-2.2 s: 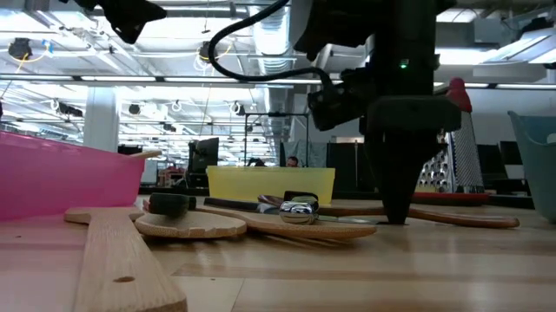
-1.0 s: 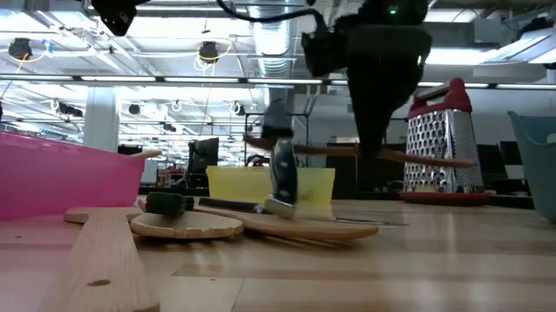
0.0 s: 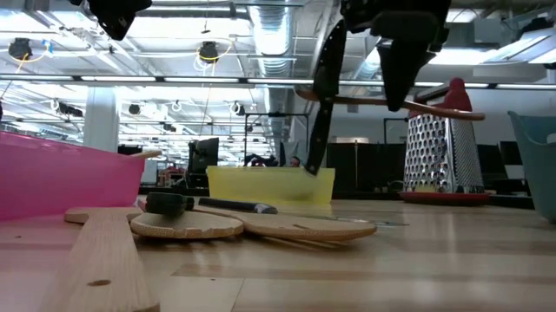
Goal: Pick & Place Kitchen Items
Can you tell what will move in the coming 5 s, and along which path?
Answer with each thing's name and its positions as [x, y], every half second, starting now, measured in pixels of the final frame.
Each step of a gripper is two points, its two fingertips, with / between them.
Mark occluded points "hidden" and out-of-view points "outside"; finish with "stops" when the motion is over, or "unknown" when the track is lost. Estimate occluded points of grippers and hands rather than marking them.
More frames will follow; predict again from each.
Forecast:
dark wooden spoon: [387, 103] [377, 96] [374, 115] [359, 114] [335, 96] [322, 87] [317, 55] [316, 26] hidden hidden [268, 50]
large knife with riveted black handle: [327, 87] [324, 78] [322, 88] [308, 85] [291, 64] [300, 159] [315, 211] [323, 214] stops
flat wooden spatula: [104, 253] [104, 253] [104, 253] [104, 253] [104, 253] [75, 252] [60, 252] stops
light wooden spoon with notched tip: [184, 222] [184, 222] [184, 222] [184, 222] [184, 222] [179, 222] [174, 223] stops
robot's left gripper: [149, 0]/outside [149, 0]/outside [147, 26]/[132, 2] [187, 63]/[175, 44] [221, 85]/[210, 64] [253, 101]/[251, 87] [256, 69]/[253, 46] outside outside outside outside
robot's right gripper: [389, 109]/[390, 109] [380, 105]/[382, 103] [376, 122]/[378, 120] [360, 123]/[363, 122] [337, 103]/[340, 103] [321, 96]/[324, 97] [318, 86]/[321, 87] outside outside outside [265, 29]/[268, 30]

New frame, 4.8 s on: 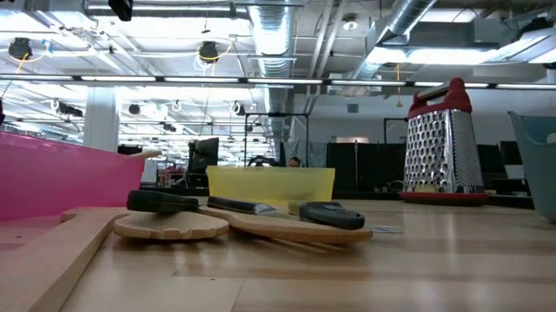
dark wooden spoon: hidden [268, 83] [268, 153] [268, 166] hidden hidden hidden hidden hidden hidden hidden
robot's left gripper: outside outside outside outside outside [185, 36]/[164, 11] [142, 82]/[68, 63] [113, 97]/outside [142, 28]/outside [133, 11]/outside [111, 140]/outside
robot's right gripper: outside [273, 122]/[276, 121] [279, 164]/[282, 162] [282, 179]/[285, 178] [279, 180]/[287, 177] [276, 86]/[288, 89] outside/[311, 8] outside outside outside outside

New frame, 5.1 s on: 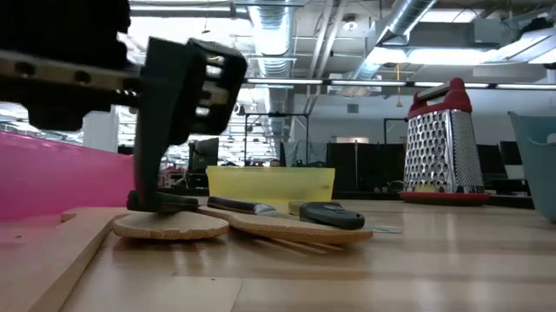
flat wooden spatula: [59, 253] [59, 253] [51, 253] [107, 182] [185, 84] [197, 61] [177, 14] [169, 5] [166, 7] [162, 9] [148, 28]
light wooden spoon with notched tip: [171, 223] [171, 223] [171, 223] [178, 222] [186, 222] stops
robot's left gripper: [103, 167]/outside [80, 256]/outside [43, 265]/outside [158, 117]/[118, 114] outside outside outside outside outside outside outside

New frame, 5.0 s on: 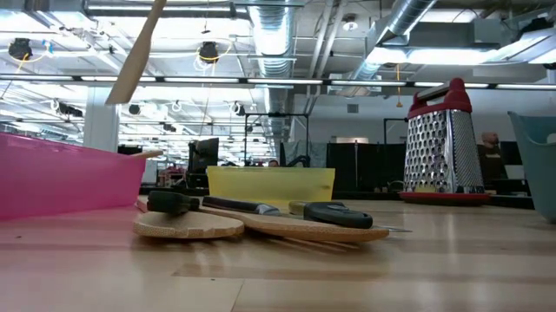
flat wooden spatula: [148, 28] [122, 26] [100, 23] [73, 40] [57, 93] [62, 120] [63, 131] [64, 139] [70, 154] [74, 163] [74, 163]
robot's left gripper: outside outside outside outside [149, 54]/[151, 51] [143, 101]/[146, 98] [139, 106]/[142, 103] [133, 125]/[136, 123] [131, 126]/[138, 122] [189, 61]/[191, 38] [200, 48]/[177, 15]

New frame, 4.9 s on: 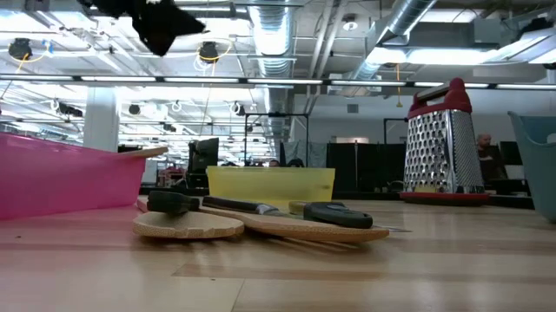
large knife with riveted black handle: [328, 213] [328, 213] [328, 213] [328, 213] [328, 213] [328, 213] [334, 212] [354, 211] stops
light wooden spoon with notched tip: [186, 222] [186, 222] [186, 222] [186, 222] [186, 222] [183, 223] [200, 221] [228, 218] [254, 204] [295, 150] [274, 16]
slotted light wooden spoon: [274, 224] [274, 224] [274, 224] [274, 224] [274, 224] [274, 224] [287, 223] [311, 218] [314, 215] stops
all-black knife: [173, 203] [173, 203] [173, 203] [173, 203] [173, 203] [171, 204] [205, 205] [257, 205] [306, 200] [304, 205] [304, 205]
slim steel knife with black handle: [287, 213] [287, 213] [287, 213] [287, 213] [287, 213] [287, 213] [294, 213] [318, 209] hidden hidden hidden
robot's left gripper: [201, 25]/outside [192, 133]/[166, 117] [175, 145]/[140, 134] [181, 153]/[147, 146] [174, 192]/[137, 192] [172, 211]/[132, 214] [173, 223]/[142, 226] [207, 219]/[193, 222] [241, 193]/[235, 194] [285, 140]/[281, 138] outside

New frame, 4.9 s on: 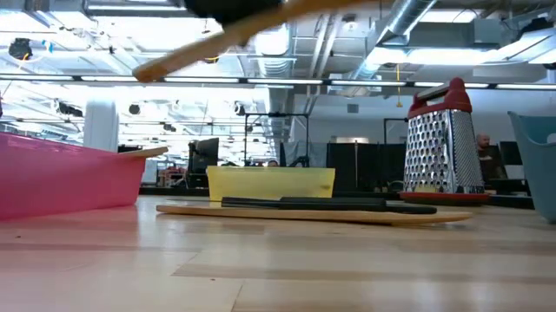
light wooden spoon with notched tip: [274, 16] hidden hidden hidden hidden hidden [191, 5] [207, 56] [221, 111] [239, 135] [246, 152]
robot's left gripper: [280, 6]/outside outside outside outside outside outside outside [226, 52]/[227, 52] [233, 115]/[234, 115] [262, 136]/[263, 137] [261, 154]/[262, 156]
robot's right gripper: outside outside outside outside outside outside outside outside outside/[400, 1] stops

